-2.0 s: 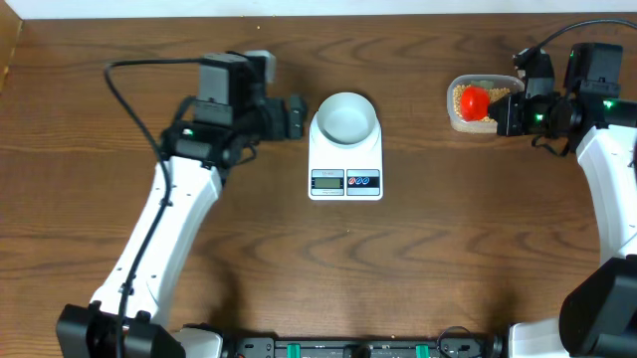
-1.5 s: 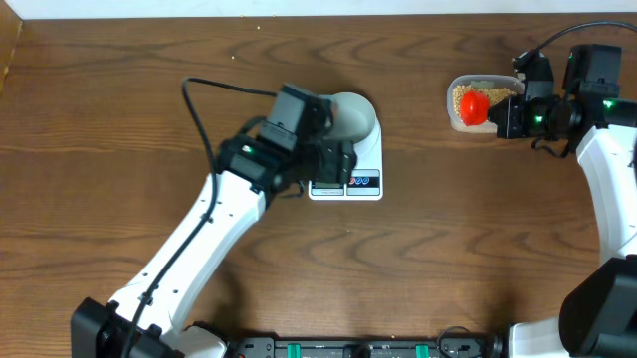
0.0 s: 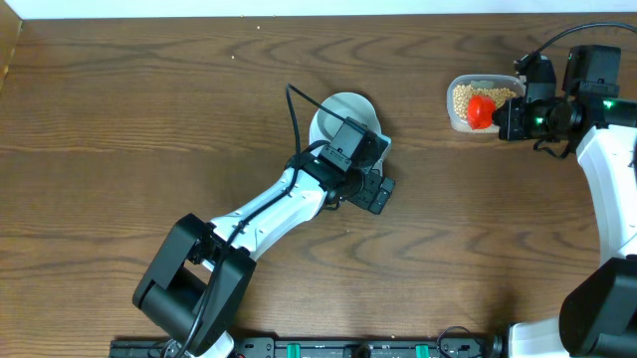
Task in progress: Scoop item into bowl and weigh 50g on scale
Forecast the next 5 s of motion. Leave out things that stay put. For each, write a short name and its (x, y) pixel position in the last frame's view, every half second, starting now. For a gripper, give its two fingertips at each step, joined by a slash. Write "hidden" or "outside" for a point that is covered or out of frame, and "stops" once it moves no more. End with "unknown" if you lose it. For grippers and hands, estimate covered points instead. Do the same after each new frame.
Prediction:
robot's left gripper: (354, 176)/(389, 195) (353, 180)/(388, 198) (353, 180)/(388, 198) (353, 180)/(388, 198) (354, 181)/(387, 198) (354, 181)/(387, 198) (358, 171)/(392, 190) (354, 147)/(392, 168) (346, 150)/(386, 167) (346, 151)/(385, 168) (339, 149)/(380, 163)

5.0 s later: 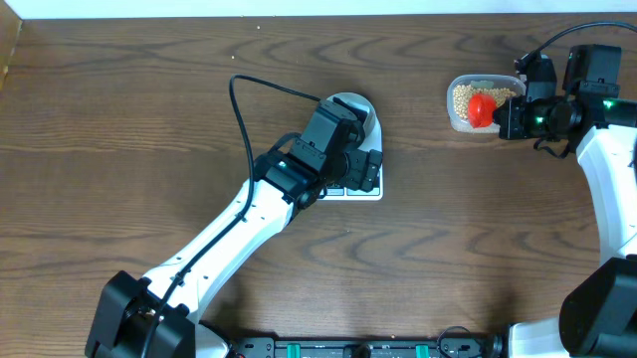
red measuring scoop: (485, 111) (485, 110) (506, 96) (523, 90) (519, 98) (517, 95) (511, 96) (497, 98) (487, 100) stops
robot's left gripper: (339, 149)/(380, 163) (320, 138)/(361, 146) (281, 127)/(321, 125) (260, 134)/(299, 125) stops
robot's right gripper: (495, 114)/(495, 114) (495, 114)/(495, 114) (516, 90)/(516, 90) (535, 96)/(535, 96) (529, 101)/(529, 101) (528, 95)/(528, 95) (517, 101)/(517, 101) (501, 103)/(501, 103) (488, 108)/(488, 108) (505, 111)/(505, 111) (497, 114)/(497, 114)

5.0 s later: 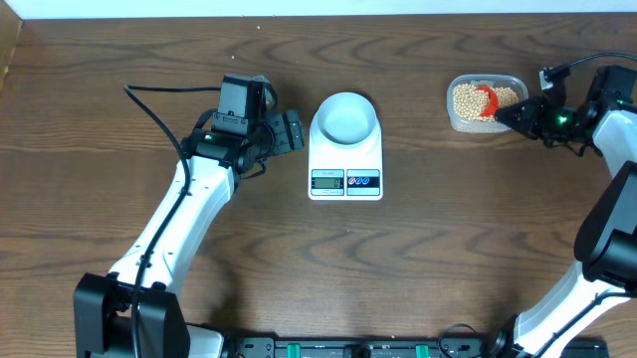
red measuring scoop: (486, 102) (485, 100) (503, 97) (507, 94) (505, 91) (497, 89) (493, 88) (492, 88) (490, 88) (468, 90) (413, 83)
robot's left gripper: (260, 136)/(299, 127) (260, 136)/(299, 127) (260, 136)/(299, 127) (260, 137)/(299, 126) (260, 137)/(299, 125) (258, 140)/(300, 127) (268, 148)/(313, 154) (264, 148)/(306, 173) stops
robot's right gripper: (497, 114)/(497, 114) (499, 111)/(499, 111) (525, 109)/(525, 109) (526, 107)/(526, 107) (526, 105)/(526, 105) (518, 104)/(518, 104) (514, 103)/(514, 103) (514, 103)/(514, 103) (513, 103)/(513, 103) (489, 103)/(489, 103) (437, 92)/(437, 92)

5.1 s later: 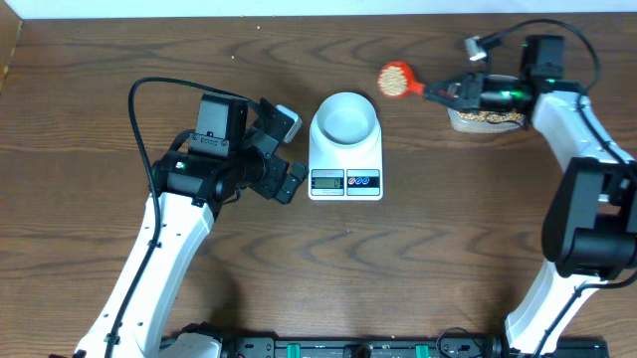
red measuring scoop: (400, 81) (364, 90) (352, 108) (344, 112) (346, 107) (348, 102) (349, 98) (355, 86) (405, 81) (478, 88) (500, 100)
robot's right gripper: (424, 91)/(424, 91) (384, 98)/(384, 98) (372, 118)/(372, 118) (359, 120)/(359, 120) (357, 118)/(357, 118) (358, 114)/(358, 114) (359, 116)/(359, 116) (365, 102)/(365, 102) (432, 78)/(432, 78) (509, 94)/(509, 94) (506, 113)/(506, 113)

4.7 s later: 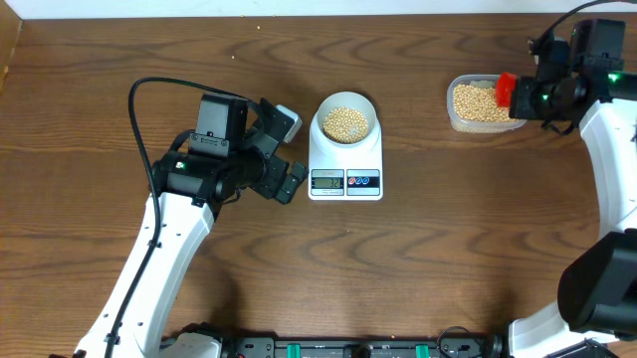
red measuring scoop: (508, 91) (496, 106) (490, 105) (506, 101) (502, 88) (452, 86) (402, 97) (360, 107) (350, 114) (353, 111) (356, 111)
robot's right gripper: (514, 101)/(514, 101) (499, 114)/(499, 114) (497, 114)/(497, 114) (525, 109)/(525, 109) (527, 98)/(527, 98) (465, 95)/(465, 95) (408, 103)/(408, 103) (382, 114)/(382, 114) (368, 120)/(368, 120) (370, 117)/(370, 117) (373, 116)/(373, 116)

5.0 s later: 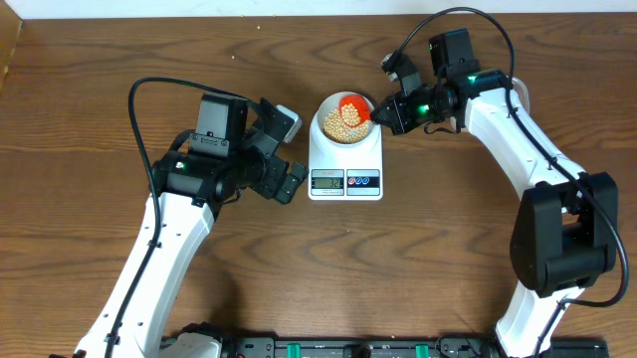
red measuring scoop: (356, 111) (352, 112) (351, 111) (350, 109) (347, 109) (345, 109) (345, 109) (345, 109) (344, 108) (342, 104) (360, 92)

